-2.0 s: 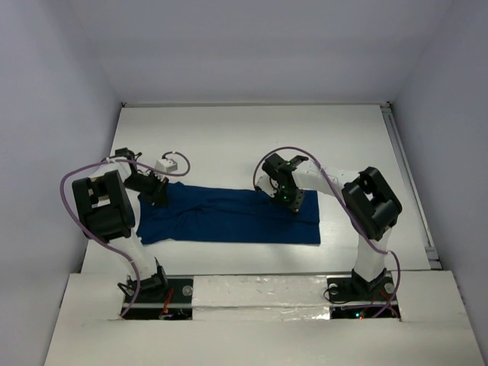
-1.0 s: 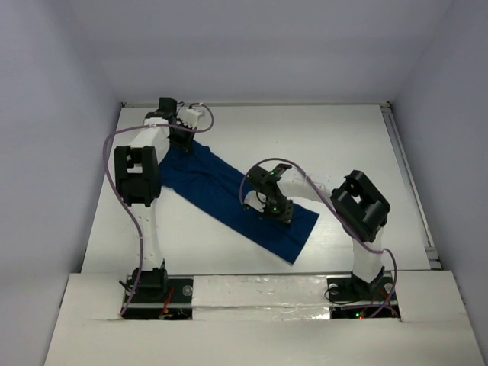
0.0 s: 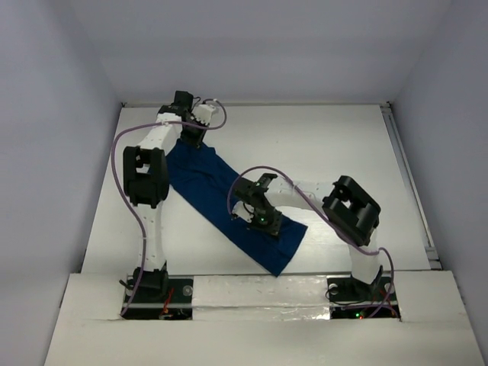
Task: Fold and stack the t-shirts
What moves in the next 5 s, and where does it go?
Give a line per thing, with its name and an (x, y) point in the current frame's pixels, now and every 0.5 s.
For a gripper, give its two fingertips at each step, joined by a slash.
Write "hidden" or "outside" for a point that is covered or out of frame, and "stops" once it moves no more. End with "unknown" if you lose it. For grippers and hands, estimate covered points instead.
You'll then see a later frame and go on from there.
dark blue t-shirt: (228, 201) (230, 203) (230, 203) (230, 203) (232, 201) (234, 199) (236, 197) (242, 199) stops
left gripper: (191, 148)/(197, 149) (181, 136)/(188, 137) (180, 161)/(187, 162) (181, 168)/(188, 169) (190, 158)/(197, 160) (199, 149)/(206, 150) (207, 140)/(214, 141) (219, 138)/(226, 139) (218, 130)/(224, 131) (204, 140)/(210, 142) (212, 168)/(219, 168)
right gripper: (269, 235)/(276, 238) (276, 228)/(283, 231) (266, 209)/(274, 212) (252, 209)/(258, 212) (246, 211)/(253, 214) (241, 213)/(247, 216) (236, 215)/(242, 218) (232, 212)/(238, 214) (233, 201)/(241, 202) (241, 206)/(263, 213) (254, 209)/(276, 213)

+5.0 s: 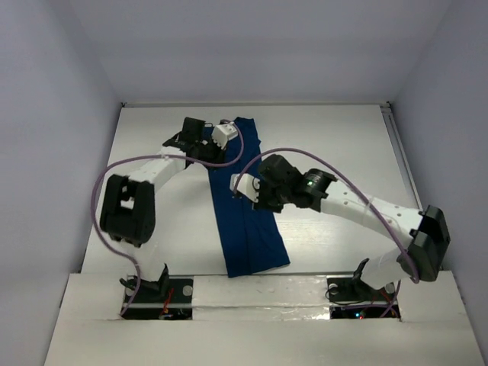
dark blue t-shirt: (244, 199) (243, 196) (242, 192) (241, 190) stops
left gripper: (212, 168)/(219, 169) (217, 164)/(224, 165) (223, 160)/(229, 161) (224, 155)/(230, 156) (207, 148)/(213, 146) (190, 145)/(196, 140) (172, 160)/(182, 146) stops
right gripper: (254, 209)/(276, 213) (248, 218)/(271, 220) (243, 227)/(267, 228) (239, 236)/(263, 236) (238, 244)/(265, 243) (236, 255)/(265, 252) (231, 277)/(261, 271) (228, 278)/(259, 272) (227, 277)/(257, 271) (225, 273)/(254, 268) (223, 269)/(252, 264)

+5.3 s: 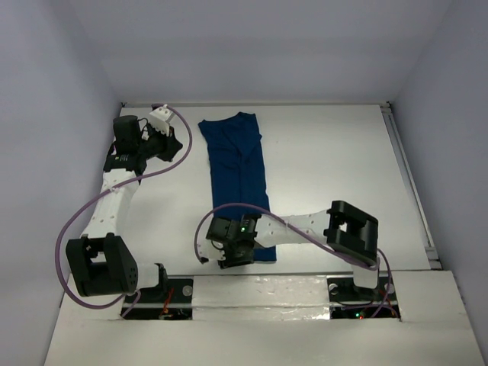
dark blue t-shirt: (239, 189) (239, 189) (239, 183) (238, 172) (236, 167) (236, 161) stops
right gripper: (223, 267)/(250, 262) (225, 263)/(244, 258) (227, 244)/(242, 241) (229, 212)/(242, 211) (223, 188)/(236, 188) (222, 165)/(236, 167) (221, 162)/(234, 164) (216, 162)/(234, 166) (224, 169)/(248, 177) (227, 177)/(252, 185) (230, 177)/(251, 184)

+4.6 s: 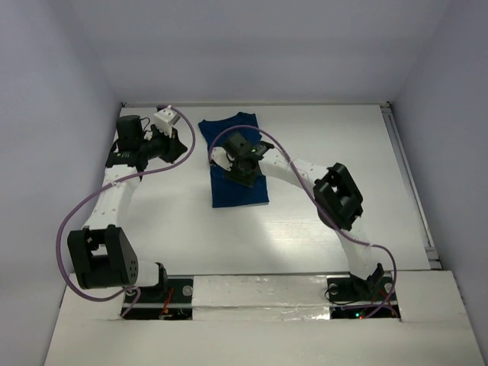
dark blue t-shirt: (236, 160) (236, 160) (236, 160) (237, 159) (237, 159) (237, 159) (237, 169) (238, 184) (240, 191) stops
left gripper: (172, 163)/(188, 149) (172, 163)/(188, 149) (172, 163)/(188, 150) (172, 164)/(188, 150) (172, 164)/(188, 150) (169, 151)/(179, 138) (166, 143)/(176, 131) (164, 139)/(176, 127) (164, 139)/(176, 128) (165, 143)/(177, 132) (165, 144)/(177, 133)
right gripper: (226, 178)/(252, 187) (231, 176)/(251, 183) (238, 170)/(253, 175) (241, 172)/(256, 177) (244, 174)/(259, 179) (234, 184)/(255, 188) (230, 203)/(255, 206) (230, 222)/(257, 223) (232, 224)/(261, 227) (237, 241)/(268, 240) (236, 249)/(266, 244)

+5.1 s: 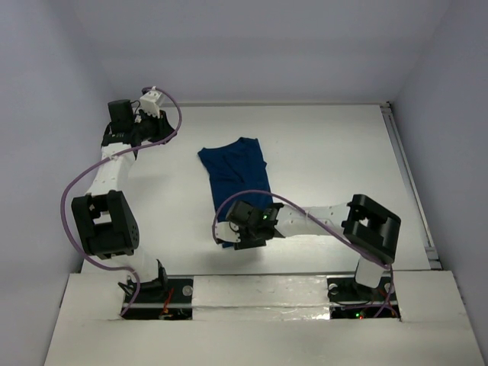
dark blue t-shirt: (240, 192) (240, 192) (240, 192) (240, 192) (240, 192) (246, 197) (238, 201) (231, 204) (230, 203) (228, 199) (226, 196)
left gripper: (165, 144)/(177, 133) (165, 144)/(177, 133) (185, 159)/(195, 150) (205, 174)/(213, 167) (225, 188)/(231, 184) (231, 195)/(236, 191) (229, 198)/(234, 194) (224, 195)/(231, 190) (206, 165)/(219, 162) (206, 175)/(218, 172) (204, 175)/(216, 172)
right gripper: (235, 249)/(265, 245) (232, 248)/(262, 242) (233, 247)/(260, 242) (233, 247)/(259, 241) (234, 246)/(258, 241) (238, 249)/(258, 244) (237, 240)/(257, 236) (234, 231)/(254, 227) (226, 226)/(246, 222) (215, 207)/(235, 204) (209, 189)/(230, 187)

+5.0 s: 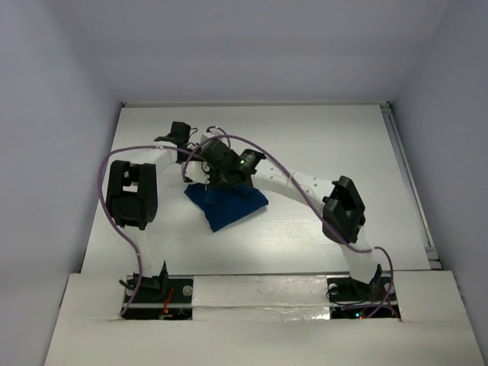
dark blue t-shirt: (226, 196) (226, 195) (225, 195) (224, 194) (224, 194) (224, 194) (224, 194) (225, 195) (237, 185) (243, 182) (243, 183)
left gripper: (204, 175)/(217, 172) (184, 169)/(197, 165) (182, 166)/(196, 163) (182, 166)/(196, 163) (184, 171)/(199, 167) (185, 181)/(200, 178) (193, 193)/(205, 190) (205, 196)/(214, 195) (221, 178)/(229, 176) (226, 175)/(233, 174) (218, 185)/(229, 183)
right gripper: (209, 189)/(230, 187) (204, 190)/(226, 187) (198, 188)/(225, 186) (202, 189)/(230, 188) (220, 193)/(246, 194) (236, 177)/(257, 183) (237, 175)/(249, 180) (244, 184)/(251, 187) (256, 184)/(262, 186) (268, 174)/(274, 176) (262, 167)/(268, 169)

